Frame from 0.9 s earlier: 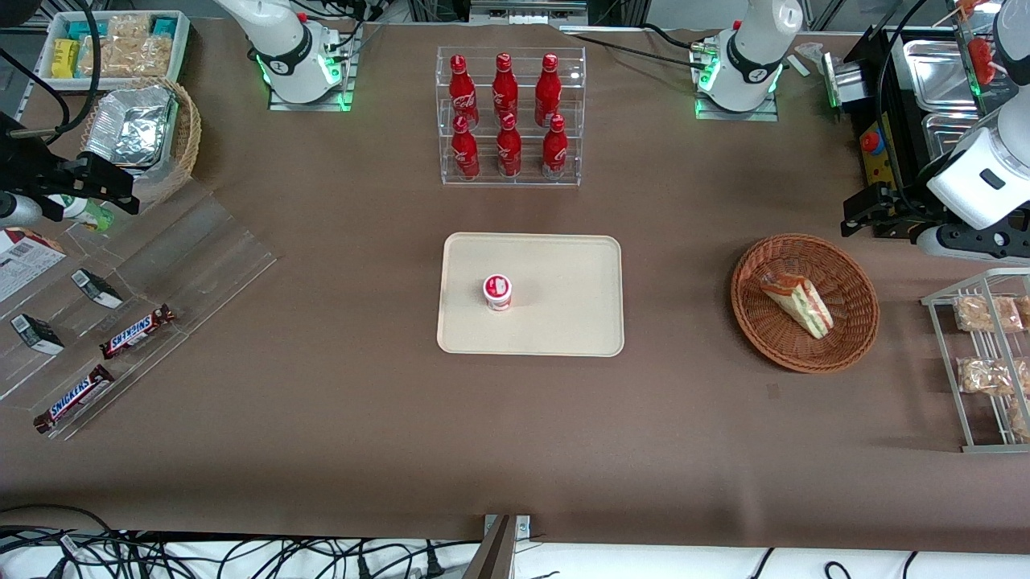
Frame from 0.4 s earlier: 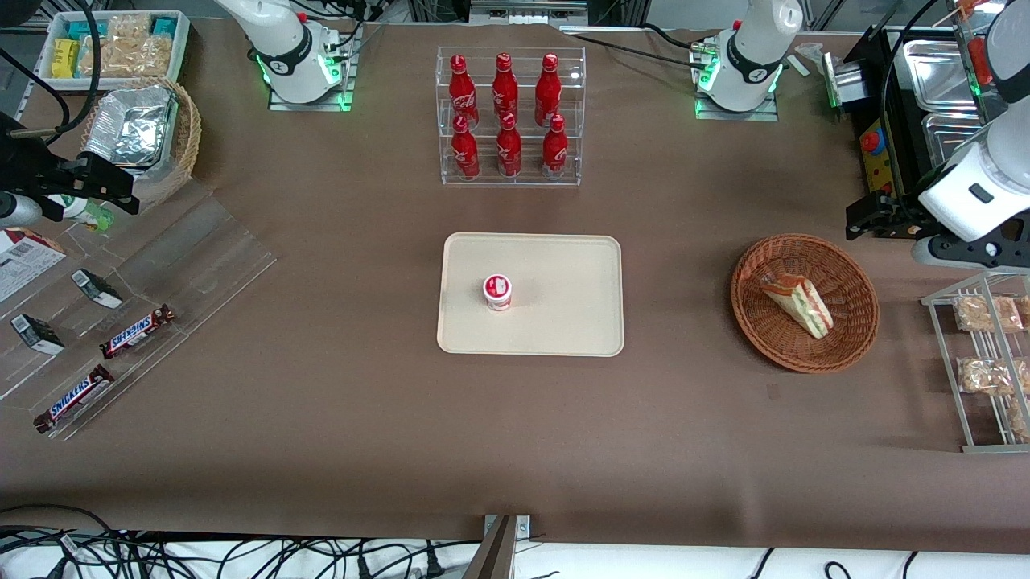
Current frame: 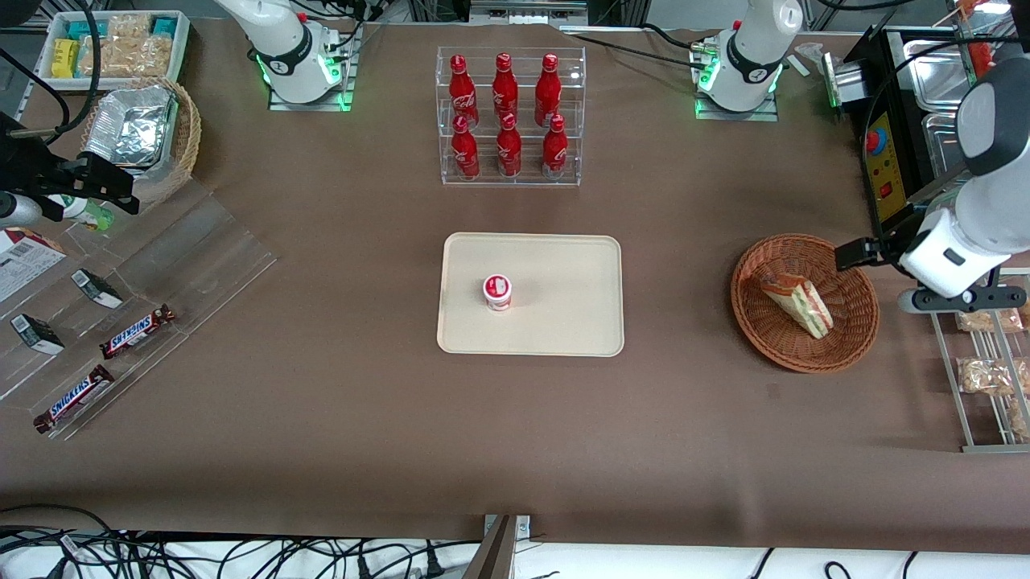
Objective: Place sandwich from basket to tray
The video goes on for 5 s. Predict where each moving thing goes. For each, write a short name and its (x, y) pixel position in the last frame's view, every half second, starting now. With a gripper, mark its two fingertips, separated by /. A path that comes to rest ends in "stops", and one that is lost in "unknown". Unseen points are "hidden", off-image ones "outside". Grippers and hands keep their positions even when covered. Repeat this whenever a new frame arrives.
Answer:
wrapped triangular sandwich: (800, 304) (800, 304) (800, 304) (800, 304) (800, 304) (800, 304) (800, 304) (815, 302) (838, 300) (789, 293) (724, 284)
gripper: (840, 265)/(900, 262) (839, 299)/(889, 284) (807, 312)/(846, 289) (794, 309)/(828, 284) (785, 303)/(819, 279) (781, 303)/(815, 279) (781, 303)/(802, 288) (795, 300)/(802, 295) (834, 289)/(843, 284) (800, 281)/(810, 279) (717, 264)/(727, 265)

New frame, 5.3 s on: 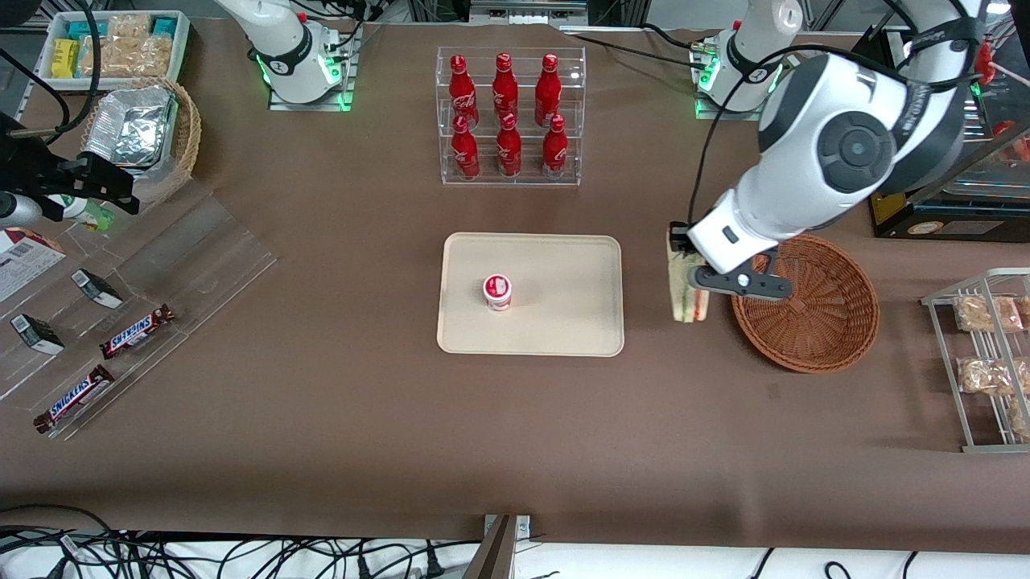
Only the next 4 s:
wrapped triangular sandwich: (687, 277) (627, 277) (597, 282) (582, 287) stops
gripper: (683, 255)/(692, 256) (622, 249)/(631, 251) (589, 260)/(597, 261) (575, 267)/(583, 268) (573, 273)/(580, 273) (566, 273)/(591, 276) (564, 281)/(608, 283) (623, 306)/(674, 298) (705, 312)/(759, 300)

